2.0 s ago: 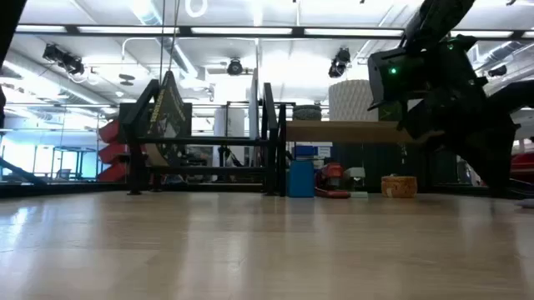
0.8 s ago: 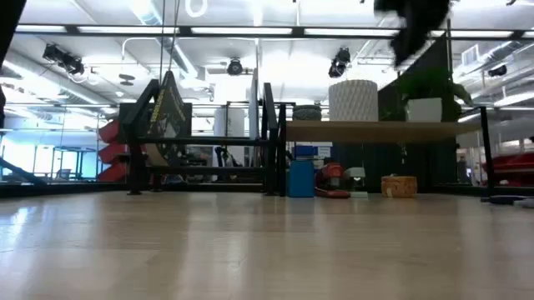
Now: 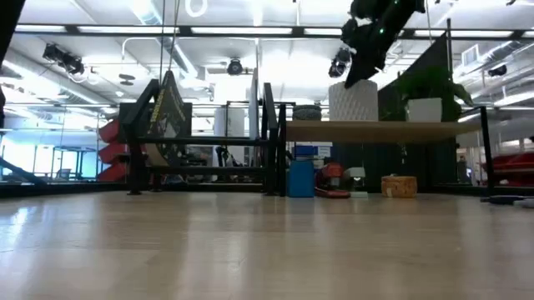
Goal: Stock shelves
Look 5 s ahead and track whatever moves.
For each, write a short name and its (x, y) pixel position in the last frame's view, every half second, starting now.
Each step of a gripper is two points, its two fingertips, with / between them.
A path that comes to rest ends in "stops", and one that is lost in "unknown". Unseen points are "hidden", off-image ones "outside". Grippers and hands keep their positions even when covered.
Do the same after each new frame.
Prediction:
white textured pot: (354, 103) (357, 69) (360, 36) (400, 30) (436, 42) hidden hidden (488, 88) (287, 85) (292, 132) (300, 142)
right gripper: (345, 88)/(355, 83) (354, 48)/(360, 45) (362, 8)/(364, 7) outside outside outside outside outside (282, 2)/(288, 0) (299, 84)/(302, 79) (297, 99)/(300, 94)

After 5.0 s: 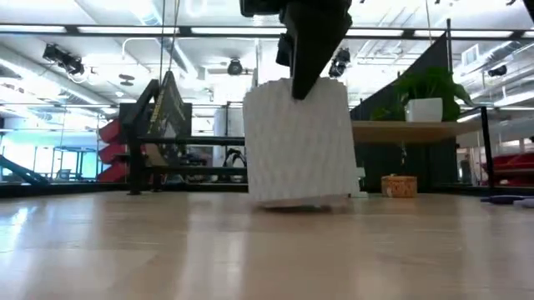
white textured pot: (300, 142) (294, 148) (294, 148) (294, 148) (294, 148) (294, 148) (294, 148) (294, 148) (294, 148) (294, 148) (289, 150)
green patterned tin: hidden hidden hidden hidden hidden hidden (316, 88) (338, 61) (377, 62) (380, 144) (305, 189)
right gripper: (297, 99)/(300, 94) (280, 67)/(284, 61) (307, 7)/(314, 2) (306, 44)/(314, 40) (305, 80)/(315, 78) (305, 106)/(316, 105) (306, 90)/(320, 90) (322, 53)/(338, 54) (349, 46)/(372, 46) (343, 125)/(371, 122) (275, 158)/(312, 162)

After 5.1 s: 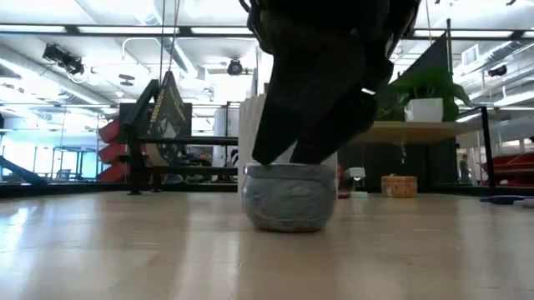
orange patterned tin: (399, 187) (399, 187) (399, 187) (399, 187) (399, 187) (399, 187) (400, 187) (397, 186) (390, 186) stops
right gripper: (260, 163)/(299, 170) (332, 63)/(340, 67) outside (441, 49)/(456, 62) (430, 120)/(446, 130) (414, 156)/(446, 167) (388, 179)/(428, 184) (385, 194)/(418, 196) (388, 196)/(411, 197) (387, 194)/(410, 196) (373, 184)/(412, 195)

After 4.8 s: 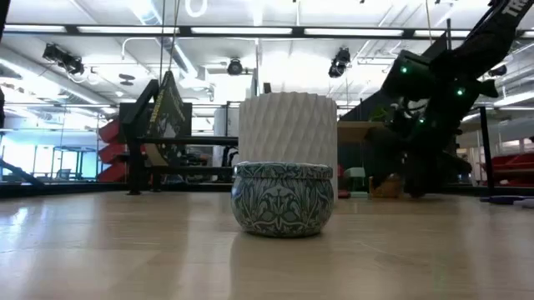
right gripper: (375, 186)/(414, 196) (370, 181)/(408, 193) (371, 183)/(407, 193) (378, 192)/(406, 196) (393, 192)/(415, 195) (383, 183)/(413, 191) (375, 179)/(407, 189) (373, 179)/(406, 189) (373, 179)/(407, 189) (373, 180)/(405, 189) (377, 183)/(405, 188)

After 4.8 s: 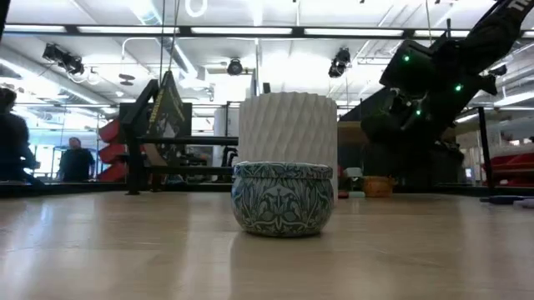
orange patterned tin: (379, 186) (390, 186) (401, 186) (404, 185) hidden hidden hidden hidden hidden hidden (181, 23)
right gripper: (374, 180)/(404, 188) (381, 187)/(406, 187) (388, 193)/(408, 186) (391, 196)/(405, 183) (391, 97)/(402, 91) (388, 0)/(396, 0) (370, 0)/(378, 0) (363, 2)/(373, 0) (364, 10)/(375, 0) (357, 18)/(372, 0) (361, 13)/(375, 0)

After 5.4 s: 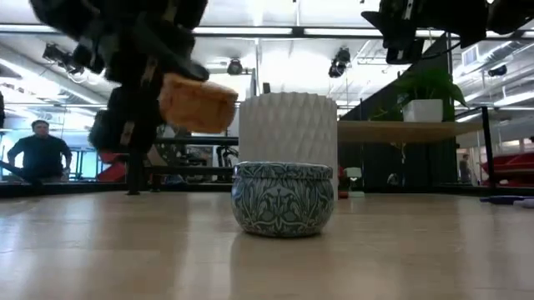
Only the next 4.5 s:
orange patterned tin: (198, 104) (177, 173) (182, 180) (184, 187) (184, 194) stops
right gripper: (361, 13)/(375, 0) (358, 18)/(374, 0) (356, 20)/(372, 0) outside outside (389, 38)/(399, 52) (404, 83)/(414, 84) (408, 95)/(417, 93) (410, 97)/(419, 96) (411, 99)/(420, 99)
left gripper: (206, 77)/(195, 89) (184, 151)/(176, 156) (184, 144)/(163, 158) (189, 95)/(171, 111) (196, 34)/(185, 53) (209, 30)/(194, 44) stops

